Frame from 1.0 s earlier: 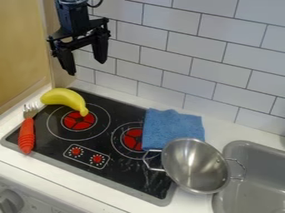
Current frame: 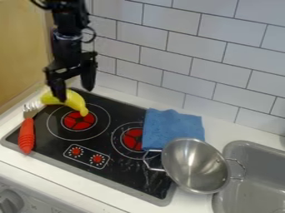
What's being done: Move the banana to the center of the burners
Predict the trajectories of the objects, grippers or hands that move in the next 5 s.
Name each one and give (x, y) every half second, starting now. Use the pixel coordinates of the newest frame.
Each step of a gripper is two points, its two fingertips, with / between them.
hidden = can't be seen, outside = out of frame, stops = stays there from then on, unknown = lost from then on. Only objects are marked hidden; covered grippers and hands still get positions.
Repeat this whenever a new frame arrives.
yellow toy banana: (66, 99) (68, 98) (70, 98) (72, 97) (75, 94) (92, 110) (102, 136) (105, 146) (104, 146) stops
black robot gripper: (62, 102)/(90, 91) (64, 105)/(88, 95) (66, 108)/(86, 99) (68, 109)/(85, 101) (69, 105)/(88, 96) (85, 121)/(105, 112) (95, 148)/(116, 138) (97, 160)/(120, 150) (94, 160)/(121, 148) (90, 159)/(121, 145) (87, 151)/(121, 136)

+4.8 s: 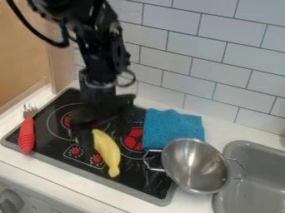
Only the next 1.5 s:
black robot gripper: (88, 159)/(122, 143) (86, 140)/(120, 126) (84, 128)/(119, 116) (84, 128)/(119, 116)

